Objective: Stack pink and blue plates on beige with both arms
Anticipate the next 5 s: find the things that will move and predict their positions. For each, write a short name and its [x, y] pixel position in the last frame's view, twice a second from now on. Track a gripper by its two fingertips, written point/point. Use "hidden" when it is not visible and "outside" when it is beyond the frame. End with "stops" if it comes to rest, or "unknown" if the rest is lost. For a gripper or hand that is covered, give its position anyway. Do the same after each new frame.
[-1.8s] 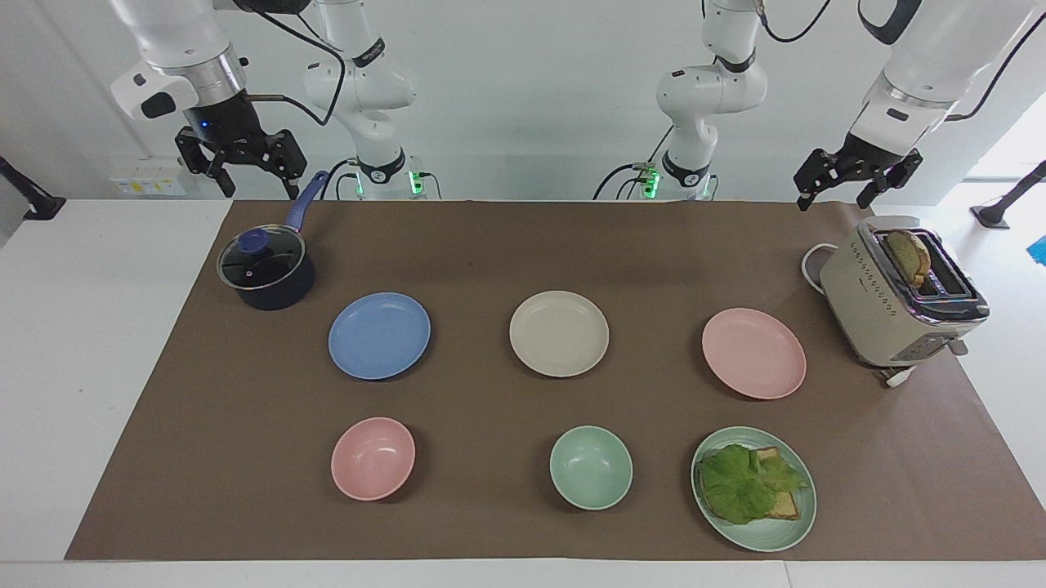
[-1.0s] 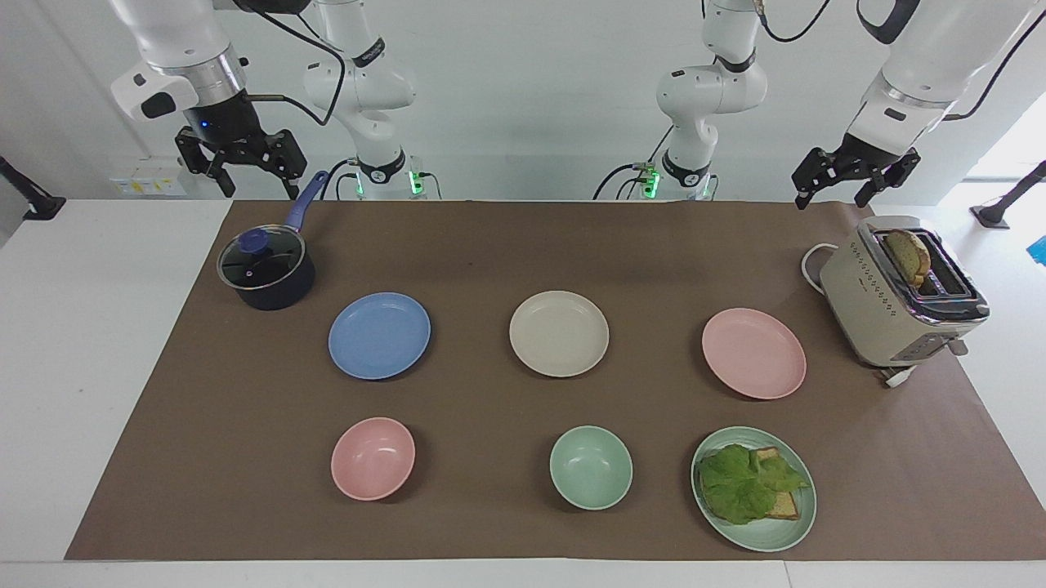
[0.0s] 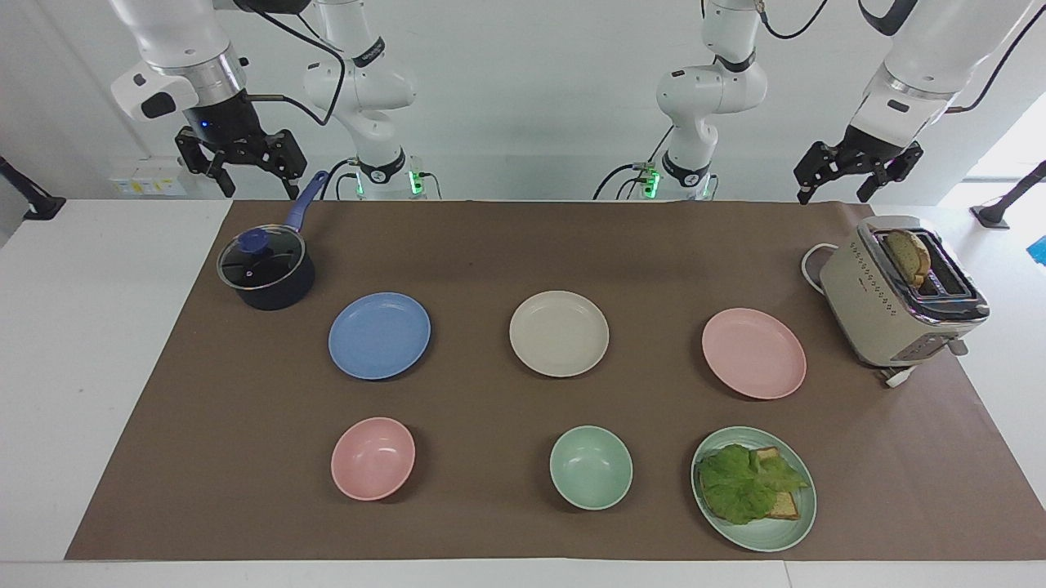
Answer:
pink plate: [753, 353] [753, 353] [753, 353] [753, 353] [753, 353] [753, 353] [748, 347] [741, 335] [717, 326] [648, 321] [593, 314]
robot's left gripper: [805, 200]/[861, 196] [805, 215]/[858, 211] [794, 272]/[841, 267] [778, 318]/[822, 314] [777, 330]/[818, 325] [774, 335]/[813, 330] [781, 337]/[797, 335] [789, 332]/[792, 331] [774, 316]/[776, 316] [690, 310]/[692, 310] [642, 306]/[644, 306]

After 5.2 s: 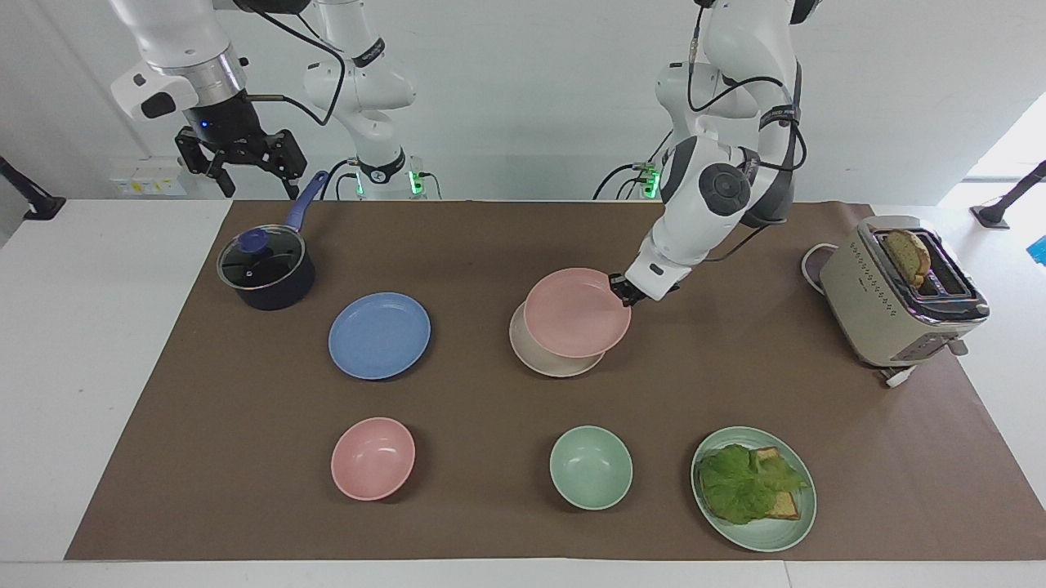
pink plate: [577, 312] [563, 320] [561, 330] stops
robot's left gripper: [628, 305]/[630, 305] [610, 312]/[612, 311] [604, 313]/[620, 313] [597, 312]/[638, 312] [685, 332]/[729, 329] [751, 310]/[800, 309] [781, 265]/[836, 263] [795, 230]/[853, 228] stops
robot's right gripper: [232, 192]/[292, 195] [232, 192]/[292, 195] [232, 192]/[292, 195] [232, 192]/[292, 195] [232, 192]/[292, 195] [232, 192]/[292, 195] [232, 192]/[292, 195] [232, 192]/[292, 195] [229, 192]/[288, 195] [219, 194]/[278, 197] [233, 237]/[290, 239]

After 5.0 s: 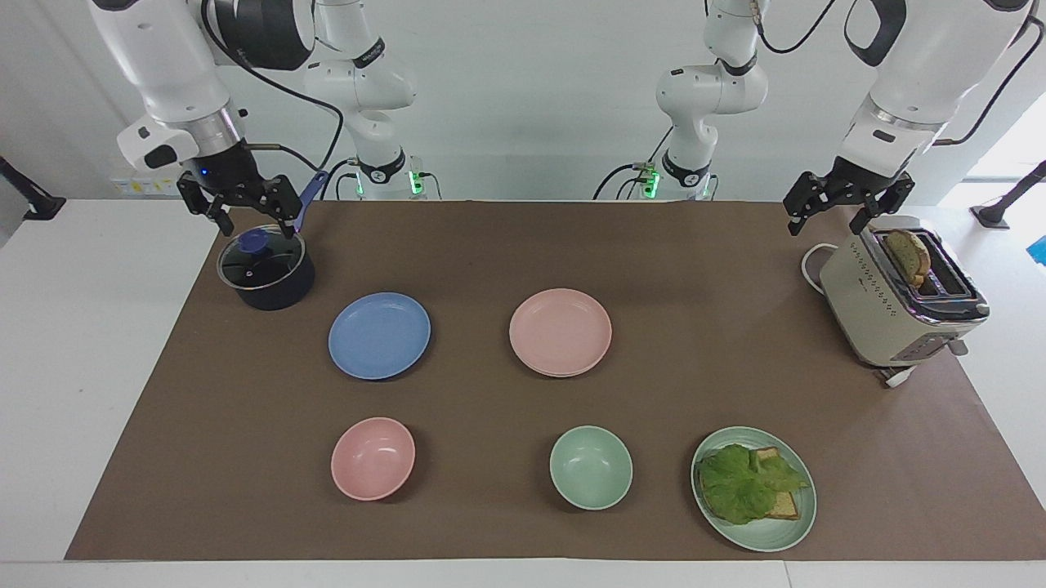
blue plate: [379, 335] [379, 335] [379, 335] [379, 335] [379, 335] [379, 335] [381, 334] [388, 324] [426, 305] [503, 303] [558, 313]
robot's right gripper: [231, 231]/[288, 234] [247, 272]/[301, 275] [258, 312]/[308, 315] [273, 328]/[322, 331] [300, 334]/[345, 334] [313, 335]/[352, 335] [331, 337]/[337, 337] [334, 322]/[336, 321] [373, 305]/[376, 304] [455, 294]/[457, 294] [509, 308]/[511, 308]

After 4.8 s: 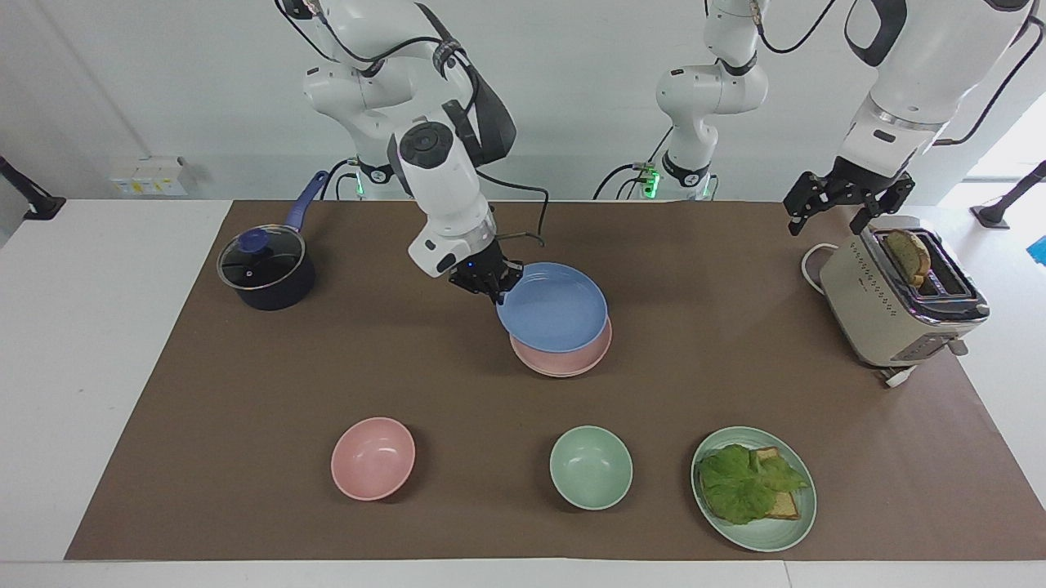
blue plate: [552, 307] [566, 322] [565, 329] stops
robot's right gripper: [497, 301]/[499, 301] [514, 319]/[516, 319] [515, 323]/[517, 323] [510, 332]/[512, 332] [492, 332]/[526, 331] [426, 328]/[473, 331] [371, 296]/[422, 303] [340, 239]/[395, 247] [280, 210]/[338, 218] [219, 189]/[279, 193] [232, 188]/[290, 192]

